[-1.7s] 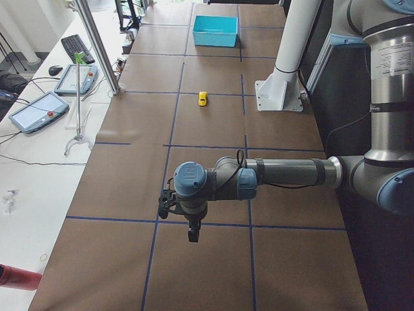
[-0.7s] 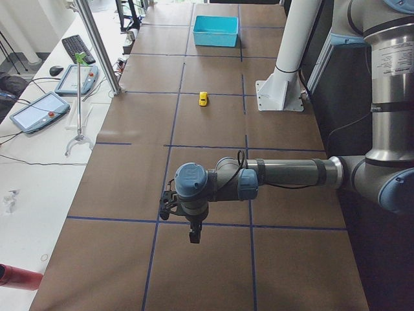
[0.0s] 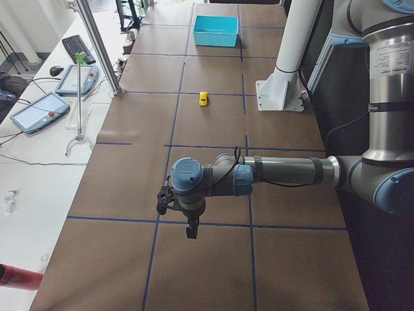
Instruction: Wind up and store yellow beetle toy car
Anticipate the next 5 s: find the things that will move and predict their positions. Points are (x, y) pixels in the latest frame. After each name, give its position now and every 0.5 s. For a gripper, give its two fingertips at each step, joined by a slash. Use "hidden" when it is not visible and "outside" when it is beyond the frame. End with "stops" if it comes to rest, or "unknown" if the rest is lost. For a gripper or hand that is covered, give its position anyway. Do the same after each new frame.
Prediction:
robot's left gripper: (195, 233)/(198, 209) (180, 206)/(186, 185) (165, 162)/(174, 145) (163, 128)/(178, 118) (186, 105)/(202, 100) (195, 96)/(211, 95) (200, 96)/(215, 96) (197, 95)/(212, 95) stops

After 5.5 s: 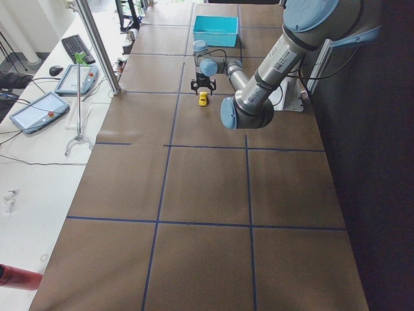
yellow beetle toy car: (202, 98) (202, 97) (201, 95) (201, 94) (201, 96) (200, 99) (201, 105) (202, 113) (202, 108) (201, 103) (201, 98)
robot's left gripper: (198, 94)/(211, 94) (200, 96)/(209, 96) (199, 93)/(207, 94) (199, 90)/(206, 91) (198, 93)/(206, 94) (198, 96)/(205, 96) (199, 101)/(206, 101) (199, 110)/(207, 110) (196, 120)/(205, 120) (192, 128)/(207, 128) (193, 134)/(208, 134)

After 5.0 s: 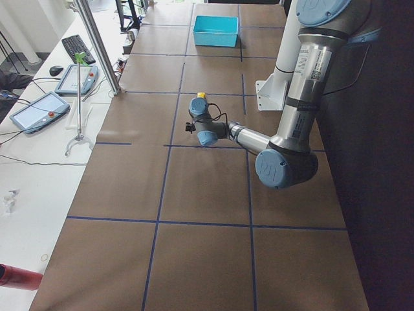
yellow beetle toy car: (201, 98) (204, 59) (204, 55) (204, 52) stops
robot's left gripper: (193, 134)/(208, 134) (185, 139)/(201, 137) (184, 147)/(201, 143) (183, 161)/(200, 152) (179, 182)/(194, 168) (181, 206)/(192, 187) (185, 236)/(191, 212) (194, 253)/(197, 226) (192, 247)/(193, 221) (191, 232)/(194, 208) (199, 231)/(203, 207)
robot's right gripper: (208, 4)/outside (209, 5)/outside (209, 5)/(209, 0) (209, 5)/outside (205, 7)/(204, 1) (201, 22)/(196, 16) (210, 35)/(201, 30) (215, 42)/(203, 38) (216, 47)/(204, 44) (214, 50)/(202, 48) (212, 49)/(200, 46)

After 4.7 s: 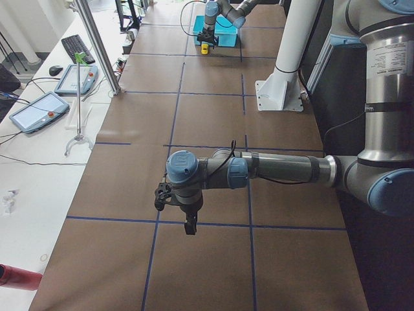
yellow beetle toy car: (204, 49) (204, 49) (204, 49) (206, 42) (208, 35) (209, 29) (211, 29) (212, 28) (212, 29) (212, 30) (212, 32)
robot's left gripper: (194, 231)/(197, 207) (202, 231)/(206, 207) (205, 228)/(208, 205) (204, 228)/(208, 204) (205, 230)/(209, 206) stops
robot's right gripper: (213, 50)/(201, 47) (212, 49)/(200, 47) (212, 50)/(201, 48) (209, 50)/(203, 49) (209, 41)/(203, 40) (213, 29)/(207, 28) (215, 24)/(209, 24) (214, 29)/(208, 28) (214, 32)/(209, 32) (213, 35)/(208, 35) (213, 37)/(208, 36)

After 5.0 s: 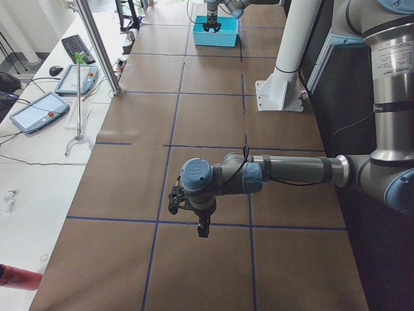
robot's right gripper: (213, 37)/(208, 36) (216, 35)/(206, 35) (216, 25)/(205, 24) (217, 8)/(207, 5) outside outside outside outside outside stops

